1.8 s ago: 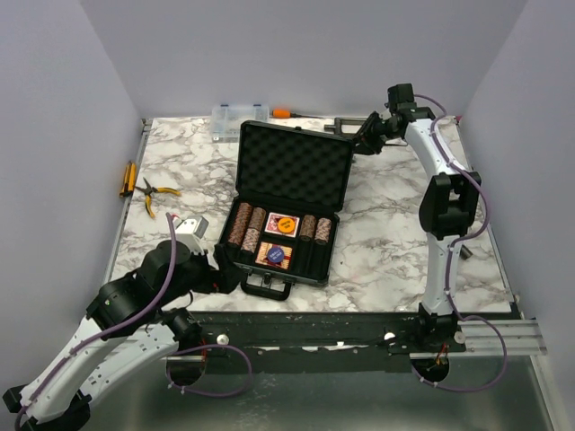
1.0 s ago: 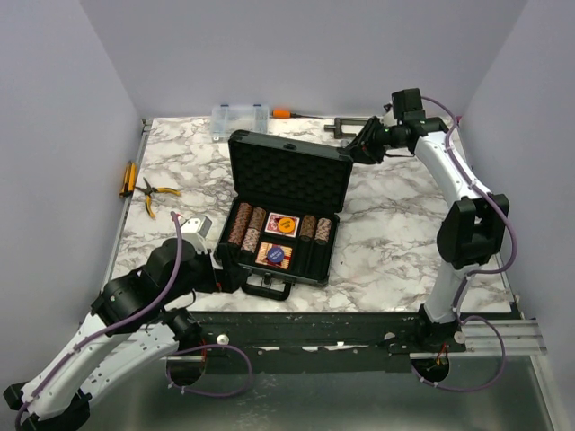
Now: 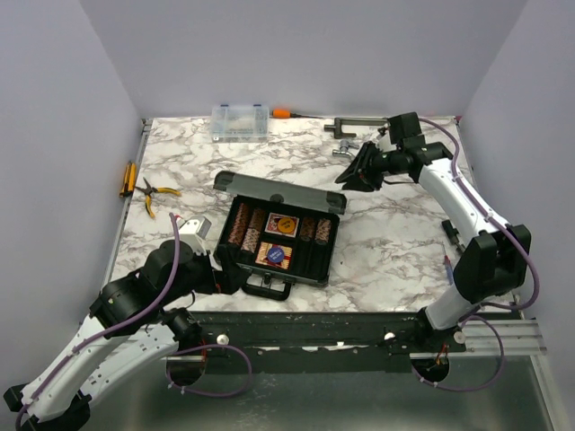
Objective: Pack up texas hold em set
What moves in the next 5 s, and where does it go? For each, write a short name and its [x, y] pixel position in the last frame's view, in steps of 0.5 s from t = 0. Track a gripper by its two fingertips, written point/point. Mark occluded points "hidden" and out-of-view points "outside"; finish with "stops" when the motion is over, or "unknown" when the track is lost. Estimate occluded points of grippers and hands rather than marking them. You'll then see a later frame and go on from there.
robot's left gripper: [219, 270]/[247, 274] [220, 270]/[248, 274] [227, 276]/[256, 278] [235, 298]/[255, 295] [241, 304]/[257, 300] [248, 304]/[259, 300] [257, 302]/[264, 299] [259, 302]/[261, 301] [261, 296]/[262, 296] stops
robot's right gripper: [337, 181]/[343, 187] [332, 175]/[347, 187] [287, 202]/[304, 209] [268, 238]/[284, 242] [273, 248]/[287, 252] [273, 248]/[286, 252] [277, 250]/[287, 254] [279, 252]/[288, 255] stops

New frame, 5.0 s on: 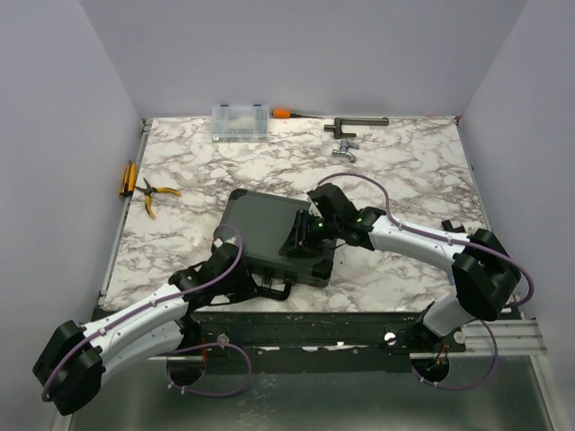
robot's left gripper: [263, 292]/[263, 292] [268, 283]/[268, 283] [270, 278]/[270, 278] [273, 268]/[273, 268] [271, 261]/[271, 261] [263, 269]/[263, 269] [264, 286]/[264, 286] [268, 276]/[268, 276] [266, 268]/[266, 268] [254, 273]/[254, 273] [260, 280]/[260, 280]

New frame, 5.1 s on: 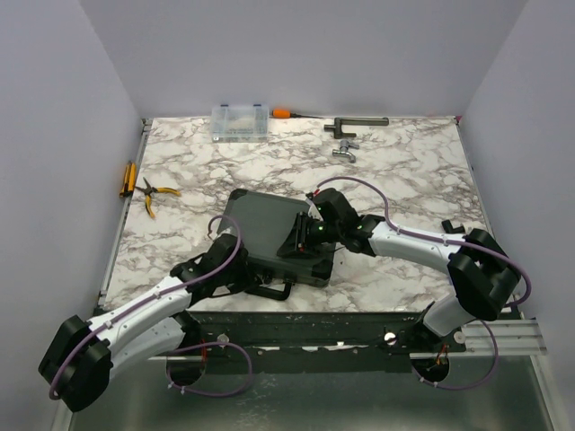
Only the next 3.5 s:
robot's left gripper: [261, 280]/[261, 280] [269, 276]/[269, 276] [271, 276]/[271, 276] [270, 275]/[270, 275] [260, 270]/[260, 270] [244, 259]/[253, 257] [215, 248]/[242, 248] [190, 248]/[221, 248]
robot's right gripper: [281, 257]/[286, 259] [280, 256]/[285, 258] [279, 254]/[284, 255] [279, 253]/[284, 255] [278, 250]/[284, 252] [284, 233]/[305, 235] [291, 203]/[322, 203] [337, 184]/[368, 189]

